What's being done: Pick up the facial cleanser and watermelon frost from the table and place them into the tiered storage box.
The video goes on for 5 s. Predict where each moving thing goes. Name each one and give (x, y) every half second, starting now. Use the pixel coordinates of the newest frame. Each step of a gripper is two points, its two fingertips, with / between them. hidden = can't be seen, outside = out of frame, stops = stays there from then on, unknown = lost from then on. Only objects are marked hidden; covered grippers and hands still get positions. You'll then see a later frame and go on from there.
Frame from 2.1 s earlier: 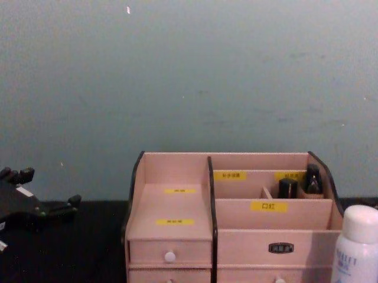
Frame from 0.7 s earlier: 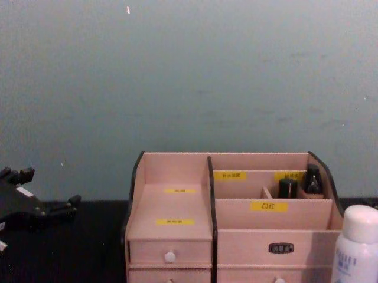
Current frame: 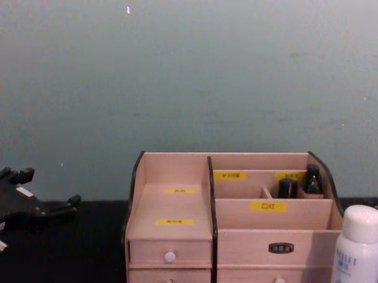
right gripper: outside outside outside outside outside (354, 276)/(372, 238) (339, 278)/(361, 240) (338, 273)/(359, 238) (335, 269)/(357, 238) (335, 267)/(354, 241) (335, 265)/(352, 243)

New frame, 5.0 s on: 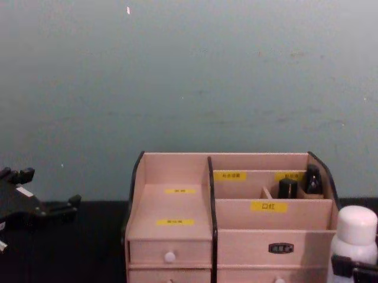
white spray bottle: (351, 274) (351, 271) (354, 247) (345, 198) (309, 176) (273, 154) (251, 142) (252, 145) (253, 158) (252, 171) (249, 175)
right gripper: (335, 265)/(352, 243) (337, 260)/(353, 239) (343, 231)/(358, 212) (338, 180)/(353, 167) (298, 160)/(315, 149) (259, 140)/(277, 130) (236, 129)/(254, 120) (237, 131)/(255, 124) (239, 145)/(257, 136) (238, 158)/(255, 149) (236, 162)/(255, 152)

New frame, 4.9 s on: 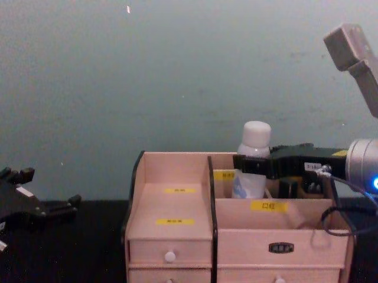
white spray bottle: (250, 174) (244, 179) stops
right gripper: (236, 162)/(253, 153) (233, 162)/(263, 150) (232, 163)/(266, 149) (247, 165)/(279, 149) (269, 167)/(298, 149) (326, 232)/(354, 218) (337, 272)/(362, 262) (325, 282)/(351, 273) (314, 282)/(339, 275) (314, 282)/(339, 275) (324, 282)/(336, 278)

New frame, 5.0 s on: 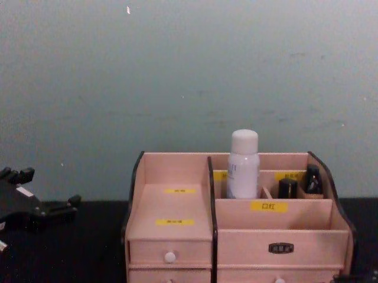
frosted jar with blue lid: hidden hidden (297, 277) (265, 255) (219, 217) (172, 180) (167, 180) (172, 188) (174, 193) stops
right gripper: (324, 282)/(336, 278) (313, 282)/(326, 277) (291, 277)/(303, 257) (261, 253)/(273, 218) (209, 213)/(227, 185) (157, 173)/(181, 153) (151, 172)/(175, 153) (155, 180)/(180, 162) (155, 187)/(184, 166) (154, 188)/(186, 165) (154, 168)/(187, 149)

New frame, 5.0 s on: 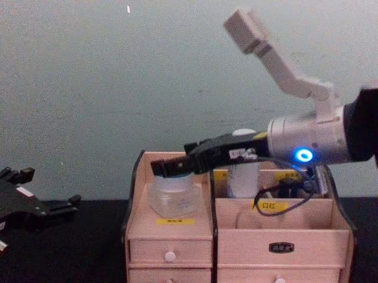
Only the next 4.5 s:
right gripper: (154, 168)/(187, 149) (224, 194)/(250, 179) (294, 220)/(314, 209) (364, 245)/(377, 239) (372, 281)/(361, 266) stops

